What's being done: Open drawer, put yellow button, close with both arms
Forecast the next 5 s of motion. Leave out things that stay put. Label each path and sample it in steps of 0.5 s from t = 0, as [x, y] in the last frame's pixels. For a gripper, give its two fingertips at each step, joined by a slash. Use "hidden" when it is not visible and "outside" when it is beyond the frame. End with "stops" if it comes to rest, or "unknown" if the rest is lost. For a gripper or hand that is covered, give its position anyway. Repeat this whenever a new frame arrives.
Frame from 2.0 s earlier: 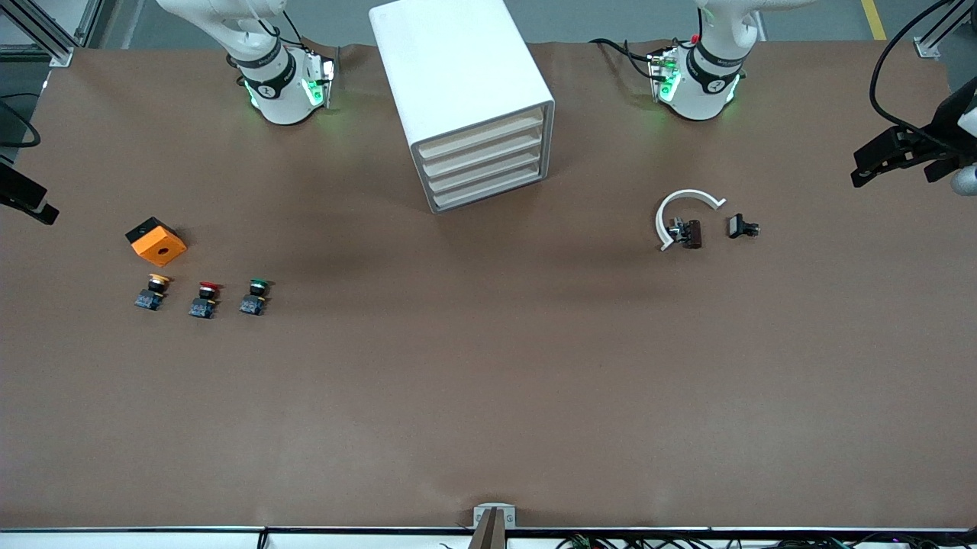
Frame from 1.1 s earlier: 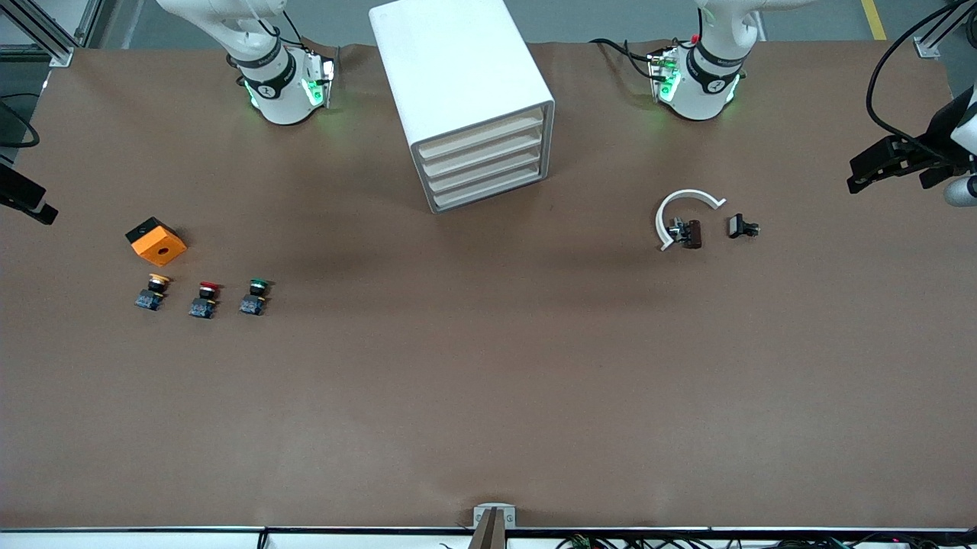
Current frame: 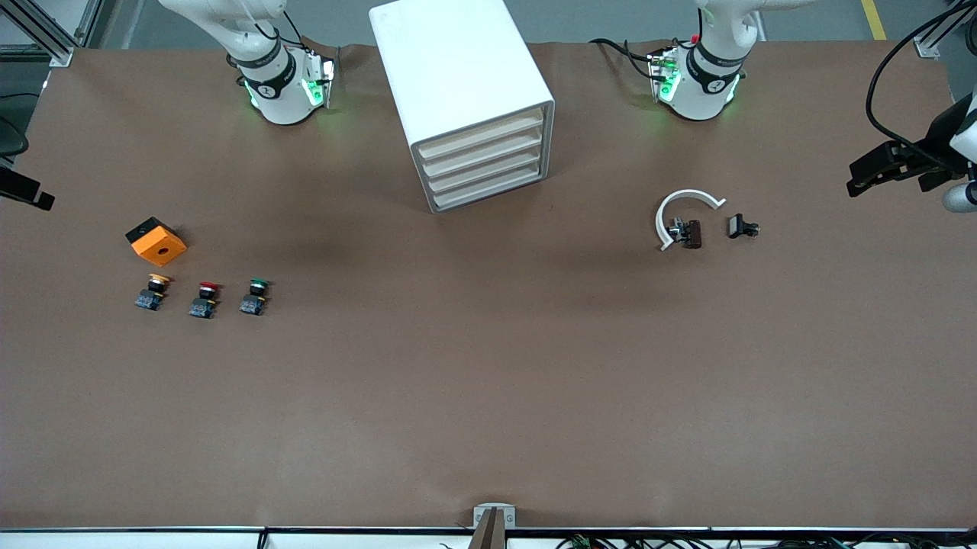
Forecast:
yellow push button: [153, 291] [153, 291] [153, 291] [153, 291] [153, 291] [153, 291] [153, 291] [152, 292] [145, 296] [137, 291] [128, 267]
robot's right gripper: outside/[48, 203] outside/[54, 226] [39, 261]/[90, 270] [86, 276]/[129, 283] [109, 289]/[150, 296] [118, 296]/[157, 302] [134, 296]/[161, 300] [139, 298]/[157, 301] [133, 305]/[151, 307] [124, 302]/[144, 303] [118, 278]/[139, 281]

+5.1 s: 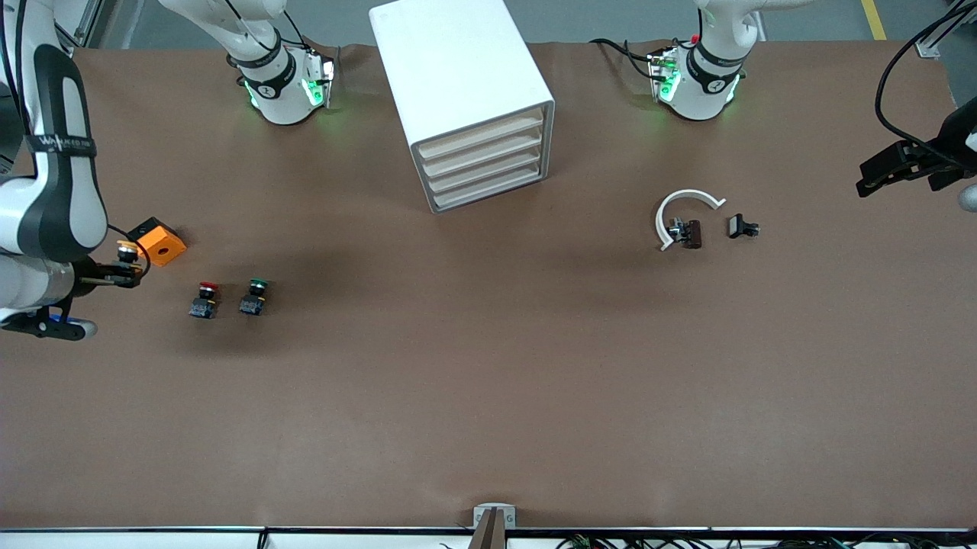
yellow push button: [125, 261] [148, 216] [195, 171] [265, 141] [330, 125] [365, 120] [389, 121] [400, 125] [390, 134] stops
robot's left gripper: [862, 192]/[929, 185] [862, 191]/[929, 185] [862, 191]/[929, 185] [862, 191]/[929, 185] [863, 191]/[929, 185] [863, 191]/[929, 185] [863, 191]/[929, 185] [862, 192]/[929, 185] [850, 198]/[916, 193] [811, 210]/[874, 209] [787, 227]/[846, 228]
robot's right gripper: [114, 268]/[136, 272] [137, 223]/[160, 230] [171, 177]/[195, 188] [252, 143]/[274, 158] [317, 124]/[336, 141] [348, 125]/[364, 143] [379, 124]/[394, 142] [388, 128]/[403, 146] [375, 139]/[388, 159] stops

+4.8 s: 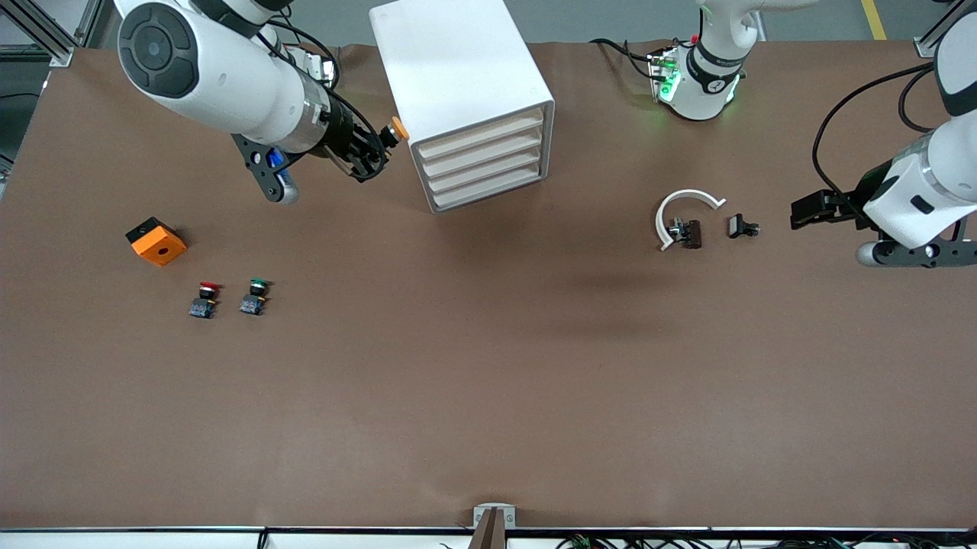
robot's left gripper: [795, 223]/[855, 223] [756, 222]/[815, 227] [651, 219]/[701, 214] [558, 217]/[598, 191] [515, 232]/[530, 187] [517, 209]/[527, 169] [516, 208]/[523, 172] [518, 194]/[524, 161] [507, 179]/[513, 151] [489, 143]/[492, 127] [484, 130]/[486, 119]

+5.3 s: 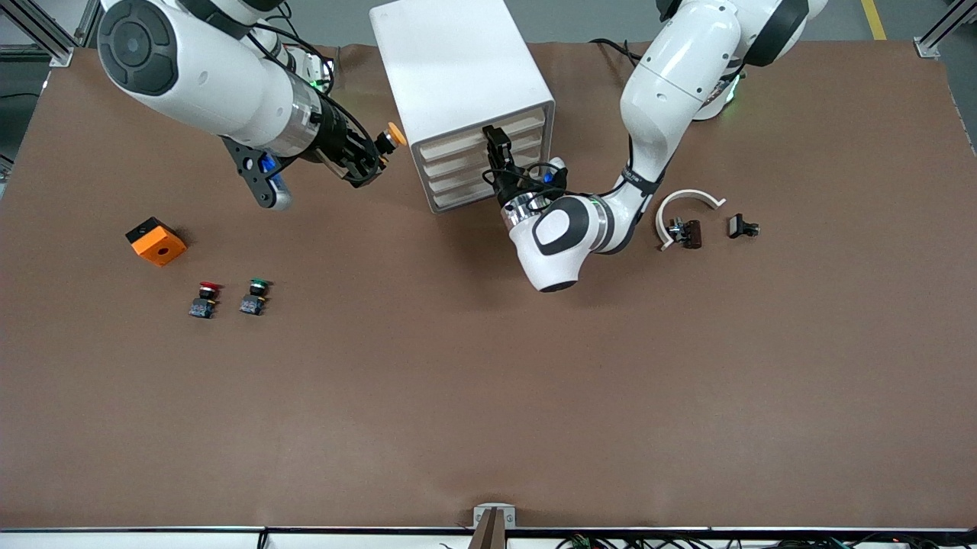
yellow push button: [385, 143] [422, 145] [452, 148] [470, 152] [487, 156] [498, 162] [504, 171] stops
white cabinet drawer: [470, 102] [480, 126] [487, 143] [489, 149] [492, 156] stops
robot's left gripper: [486, 128]/[486, 125] [495, 144]/[495, 142] [506, 168]/[506, 166] [509, 178]/[509, 175] [522, 212]/[523, 188] [563, 248]/[567, 214] [614, 263]/[618, 219] [615, 269]/[625, 221] [620, 270]/[629, 223] [618, 267]/[628, 220] [608, 262]/[618, 214]
robot's right gripper: [369, 147]/[382, 168] [393, 150]/[405, 170] [444, 151]/[454, 172] [465, 151]/[475, 171] [474, 155]/[485, 174] [483, 167]/[493, 184] [487, 172]/[498, 189] [486, 167]/[501, 192] [483, 159]/[507, 198] [460, 150]/[484, 193] [394, 135]/[428, 176]

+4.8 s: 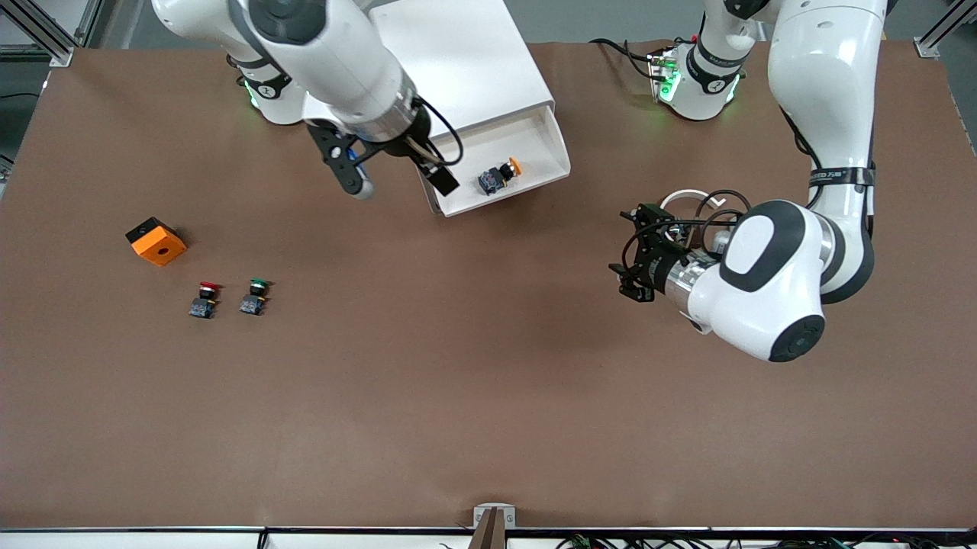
yellow push button: [498, 175] [498, 175] [498, 175] [498, 175] [498, 175] [498, 175] [498, 175] [486, 151] [478, 134] stops
white cabinet drawer: [493, 159] [493, 159] [493, 159] [493, 159] [493, 159] [493, 159] [493, 159] [483, 134] [473, 108] stops
robot's left gripper: [614, 263]/[624, 215] [587, 262]/[601, 214] [572, 242]/[608, 206] [554, 242]/[601, 228] [563, 243]/[609, 239] [546, 227]/[591, 230] [519, 203]/[563, 203] [498, 180]/[541, 180] [482, 157]/[524, 158] [476, 153]/[517, 152] [488, 187]/[531, 183]
robot's right gripper: [421, 142]/[451, 185] [329, 130]/[371, 165] [230, 149]/[280, 173] [144, 180]/[199, 194] [89, 197]/[149, 205] [32, 211]/[98, 214] [30, 215]/[95, 217] stops

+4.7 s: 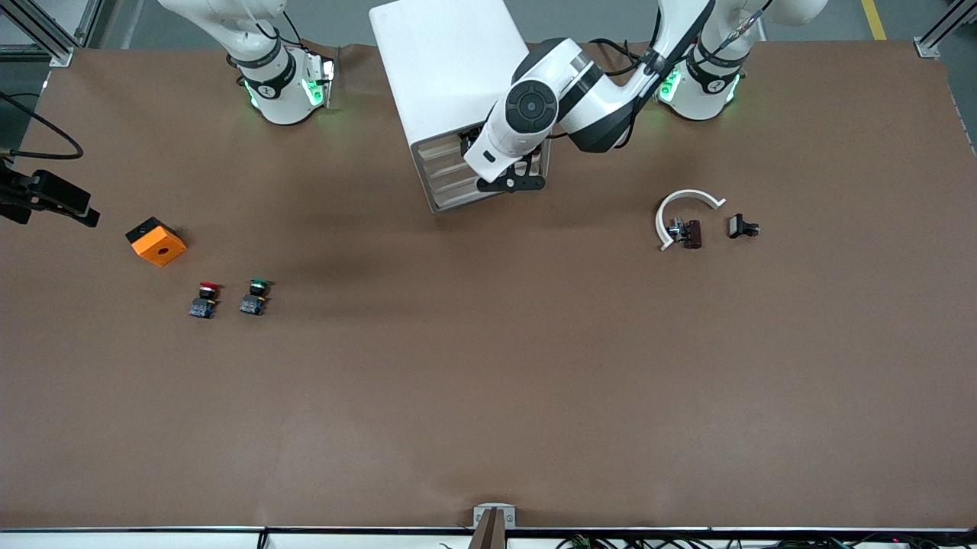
robot's left gripper: [475, 154]/[516, 153] [520, 225]/[564, 218] [645, 287]/[693, 270] [759, 283]/[810, 259] [811, 215]/[876, 198] [876, 180]/[950, 177] [861, 167]/[935, 166] [850, 148]/[924, 148] [850, 145]/[924, 144] [869, 142]/[937, 138] [869, 151]/[936, 143]

